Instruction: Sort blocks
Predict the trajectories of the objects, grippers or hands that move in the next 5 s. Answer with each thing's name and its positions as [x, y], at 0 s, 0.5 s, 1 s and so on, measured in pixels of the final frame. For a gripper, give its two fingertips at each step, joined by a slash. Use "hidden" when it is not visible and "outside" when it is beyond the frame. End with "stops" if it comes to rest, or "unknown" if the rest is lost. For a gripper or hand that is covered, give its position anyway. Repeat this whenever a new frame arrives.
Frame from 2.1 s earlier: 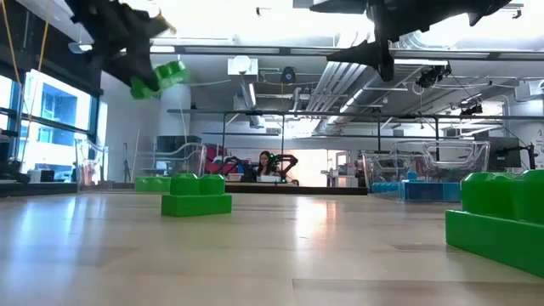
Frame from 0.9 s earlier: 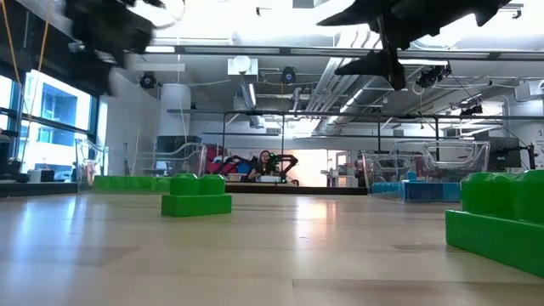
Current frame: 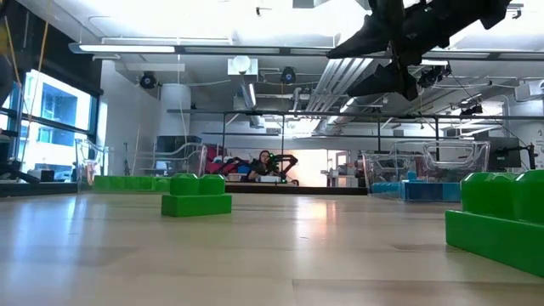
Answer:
long green toy block: hidden [3, 155] [145, 94] [140, 129] [135, 163] [133, 174] [132, 180] stops
robot's left gripper: outside outside/[14, 167] [155, 72]/[163, 70] [160, 111]/[171, 114] [126, 96]/[142, 80] outside outside outside [85, 101]/[91, 94] outside outside
robot's right gripper: [336, 71]/[347, 95] [340, 77]/[351, 100] [322, 39]/[332, 70] [320, 39]/[332, 69] [328, 61]/[341, 86] [337, 78]/[350, 99] [338, 84]/[351, 104] [340, 87]/[353, 107] [344, 90]/[358, 111] [351, 98]/[365, 117] [352, 99]/[366, 118]

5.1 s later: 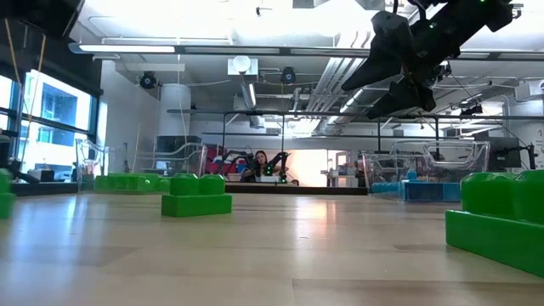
green toy block: [1, 196] [3, 195] [5, 195] [54, 167] [131, 133] [171, 149] [176, 184] stops
green toy block: [196, 196] [196, 196] [196, 196] [196, 196] [196, 196] [196, 196] [196, 196] [191, 196] [177, 195] [163, 195] [175, 150]
robot's left gripper: outside outside outside [54, 183]/[57, 183] [178, 81]/[185, 81] [170, 134]/[185, 130] [198, 108]/[211, 91] [216, 149]/[227, 130] [198, 197]/[214, 193] [173, 218]/[189, 218] [136, 211]/[139, 213]
robot's right gripper: [352, 99]/[366, 118] [353, 100]/[367, 119] [354, 102]/[369, 121] [355, 103]/[369, 121] [336, 72]/[350, 98] [335, 71]/[351, 97] [335, 71]/[350, 96] [335, 69]/[348, 94] [338, 75]/[352, 99] [339, 77]/[353, 101] [341, 81]/[355, 103]

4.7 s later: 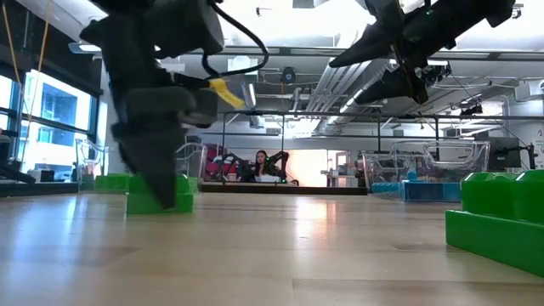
green toy block: [160, 195] [185, 121] [201, 76] [181, 150] [171, 182] stops
green toy block: [505, 221] [505, 221] [505, 221] [505, 221] [505, 221] [505, 221] [504, 221] [502, 222] [447, 217] [357, 207] [268, 197]
robot's left gripper: [160, 212]/[165, 212] [150, 207]/[154, 207] [191, 74]/[200, 72] [166, 125]/[179, 121] [210, 98]/[218, 81] [207, 126]/[216, 103] [205, 132]/[215, 111] [204, 132]/[214, 112] [204, 132]/[213, 110] [182, 105]/[184, 73] [183, 93]/[187, 67]
robot's right gripper: [340, 79]/[354, 102] [341, 81]/[355, 103] [341, 81]/[356, 104] [340, 81]/[356, 104] [343, 35]/[352, 75] [510, 16]/[493, 84] [487, 126]/[486, 127] [499, 154]/[499, 154] [394, 180]/[394, 180] [265, 159]/[265, 159] [297, 148]/[297, 148]

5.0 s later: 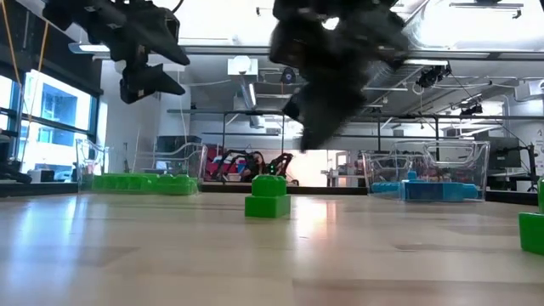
green toy block: [268, 197] [264, 197] [256, 196] [256, 196] [256, 196] [248, 186] [240, 177] [206, 172] [172, 167] [139, 162] [139, 162]
green toy block: [539, 223] [539, 223] [539, 223] [539, 223] [539, 223] [539, 223] [539, 223] [539, 223] [539, 223] [539, 223] [475, 215]
robot's left gripper: [183, 93]/[187, 67] [182, 92]/[190, 66] [190, 71]/[199, 41] [198, 89]/[206, 62] [247, 162]/[264, 154] [244, 207]/[264, 204] [234, 193]/[239, 193] [178, 92]/[184, 94] [152, 130]/[167, 127] [222, 91]/[231, 71] [243, 97]/[252, 73]
robot's right gripper: [297, 148]/[297, 148] [264, 199]/[264, 199] [205, 142]/[205, 142] [307, 129]/[307, 129] [366, 116]/[366, 116] [365, 119]/[365, 119] [362, 118]/[362, 118] [350, 106]/[350, 106] [340, 89]/[340, 89] outside outside

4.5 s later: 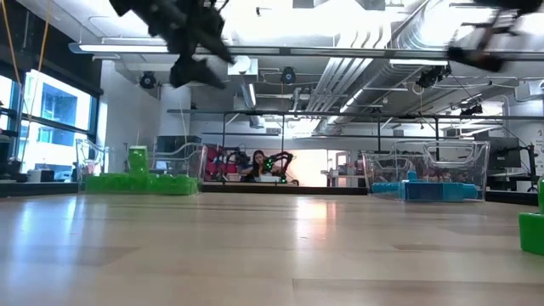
green toy block: [539, 223] [475, 215] [410, 206] [356, 199] [345, 197] [326, 197] [270, 196] [270, 196] [264, 187] [243, 154] [205, 166]
robot's left gripper: [222, 91]/[231, 71] [243, 97]/[252, 73] [232, 96]/[240, 70] [210, 66]/[213, 40] [218, 73]/[224, 52] [228, 75]/[235, 52] [219, 78]/[223, 54] [270, 159]/[274, 151] [265, 215]/[267, 216] [234, 138]/[235, 137] [151, 117]/[160, 118]
robot's right gripper: outside outside outside [300, 181]/[300, 181] [374, 151]/[374, 151] [364, 188]/[364, 188] [294, 166]/[294, 166] [375, 119]/[375, 119] [402, 123]/[402, 123] [390, 116]/[390, 116] [383, 110]/[383, 110]

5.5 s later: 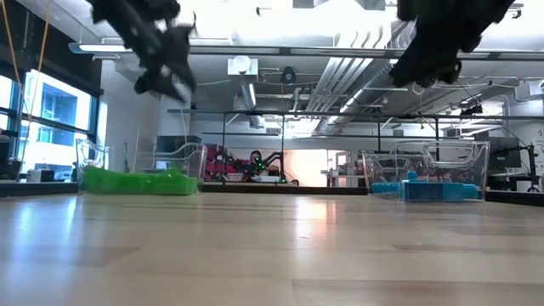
robot's left gripper: [184, 106]/[194, 95] [173, 40]/[169, 18] [152, 50]/[151, 49] [151, 51]/[151, 49] [151, 51]/[151, 49] [151, 51]/[151, 49] [139, 32]/[138, 30] [139, 32]/[139, 31] [141, 38]/[140, 36] stops
robot's right gripper: [393, 88]/[393, 88] [391, 68]/[391, 68] [416, 30]/[416, 30] [394, 53]/[394, 53] [419, 71]/[419, 71] [425, 99]/[425, 99] [437, 60]/[437, 60] [436, 74]/[436, 74] stops

